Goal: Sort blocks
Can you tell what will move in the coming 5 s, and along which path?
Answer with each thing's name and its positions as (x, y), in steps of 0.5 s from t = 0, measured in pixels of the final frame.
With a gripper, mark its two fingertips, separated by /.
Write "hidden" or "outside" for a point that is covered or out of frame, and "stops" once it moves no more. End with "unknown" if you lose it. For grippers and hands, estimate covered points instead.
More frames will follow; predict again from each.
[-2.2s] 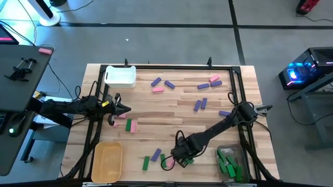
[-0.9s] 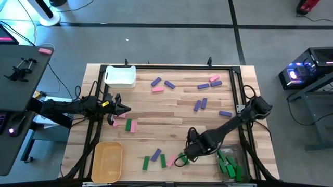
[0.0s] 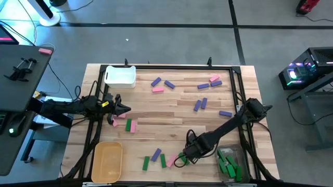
green block: hidden (198, 146) (222, 159) hidden hidden (229, 168) (229, 168) (229, 168) (229, 168) hidden hidden
robot's right gripper: (198, 153)/(201, 150) (204, 148)/(204, 148) (238, 169)/(238, 169) (232, 177)/(241, 173) (186, 166)/(192, 161) (184, 160)/(190, 154) (193, 153)/(200, 147) (196, 150)/(202, 146) (198, 149)/(198, 149) (214, 154)/(214, 154) (238, 164)/(238, 164)

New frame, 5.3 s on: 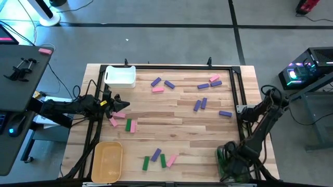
robot's left gripper: (130, 104)/(130, 104) (130, 103)/(130, 103) (129, 110)/(129, 115) (124, 119)/(129, 123) (121, 122)/(128, 125) (124, 122)/(130, 125) (123, 126)/(129, 128) (126, 127)/(127, 128) (135, 118)/(136, 119) (164, 116)/(164, 118) (170, 112)/(170, 114)
robot's right gripper: (236, 164)/(236, 164) (240, 178)/(247, 173) (203, 128)/(211, 126) (194, 107)/(201, 101) (193, 115)/(197, 110) (191, 120)/(195, 116) (190, 119)/(194, 115) (190, 119)/(194, 115) (181, 110)/(184, 110) (174, 117)/(177, 117) (174, 117)/(178, 117)

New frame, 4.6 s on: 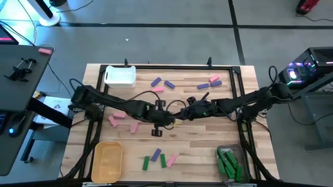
robot's left gripper: (167, 118)/(166, 120) (171, 112)/(171, 114) (174, 113)/(174, 114) (175, 112)/(175, 114) (161, 106)/(161, 112) (154, 102)/(156, 107) (156, 101)/(157, 106) (154, 110)/(155, 115) (149, 137)/(148, 143) (142, 163)/(143, 170) (145, 161)/(150, 166)
robot's right gripper: (173, 116)/(177, 116) (175, 116)/(179, 116) (175, 115)/(178, 115) (177, 115)/(177, 115) (185, 112)/(185, 112) (219, 146)/(219, 146) (237, 158)/(238, 157) (235, 172)/(239, 167) (218, 162)/(220, 157) (210, 151)/(211, 144) (206, 141)/(207, 133)

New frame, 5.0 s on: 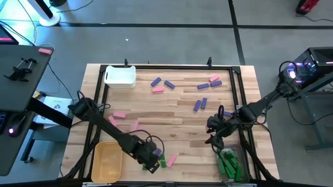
green block: (146, 163) (146, 163) (146, 163) (146, 163) hidden hidden hidden (187, 114) (187, 113) (188, 112) (193, 112)
robot's left gripper: (145, 161)/(150, 166) (142, 156)/(148, 160) (143, 158)/(149, 161) (144, 160)/(150, 163) (143, 160)/(147, 164) (151, 161)/(152, 162) (181, 118)/(182, 118) (189, 111)/(189, 112) (191, 107)/(191, 108) (191, 109)/(191, 110) (190, 110)/(191, 113)
robot's right gripper: (206, 141)/(207, 133) (207, 140)/(207, 133) (206, 139)/(207, 132) (202, 140)/(203, 134) (196, 142)/(197, 137) (193, 140)/(193, 135) (191, 137)/(189, 131) (185, 121)/(184, 115) (184, 117)/(184, 115) (183, 116)/(183, 113) (184, 117)/(184, 117)

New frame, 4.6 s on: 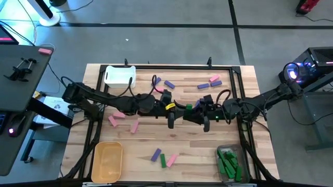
green block: (188, 112) (194, 112) (207, 125) (224, 147) (231, 155) (231, 152) (228, 151) (227, 152) stops
robot's left gripper: (190, 110)/(191, 110) (190, 110)/(190, 114) (165, 99)/(166, 104) (164, 115)/(166, 119) (165, 114)/(166, 118) (165, 114)/(166, 118) (165, 116)/(166, 121) (165, 140)/(162, 145) (167, 155)/(163, 159) (165, 158)/(161, 161) (165, 159)/(161, 161)
robot's right gripper: (184, 116)/(183, 113) (186, 117)/(186, 117) (207, 133)/(207, 133) (234, 173)/(234, 173) (237, 163)/(237, 163) (240, 161)/(240, 161) (236, 170)/(239, 166) (232, 175)/(235, 170) (227, 169)/(231, 164) (225, 167)/(229, 162) (224, 166)/(228, 162)

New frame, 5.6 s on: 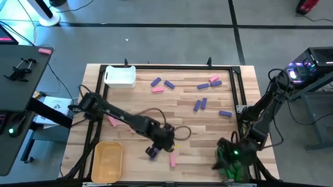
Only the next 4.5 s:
green block: hidden (180, 132) (181, 130) hidden hidden hidden (189, 121) (215, 141) (234, 158) (208, 162)
robot's left gripper: (168, 144)/(167, 145) (178, 132)/(177, 134) (181, 125)/(181, 127) (182, 124)/(182, 126) (183, 121)/(182, 123) (183, 120)/(182, 122) (178, 121)/(177, 127) (160, 121)/(160, 127) (162, 126)/(162, 131) (151, 107)/(151, 114)
robot's right gripper: (212, 167)/(215, 164) (186, 133)/(190, 133) (184, 129)/(188, 129) (185, 125)/(185, 125) (184, 125)/(185, 125) (184, 125)/(185, 125) (188, 124)/(188, 124) (219, 142)/(219, 142) (237, 159)/(237, 159) (193, 157)/(193, 157)

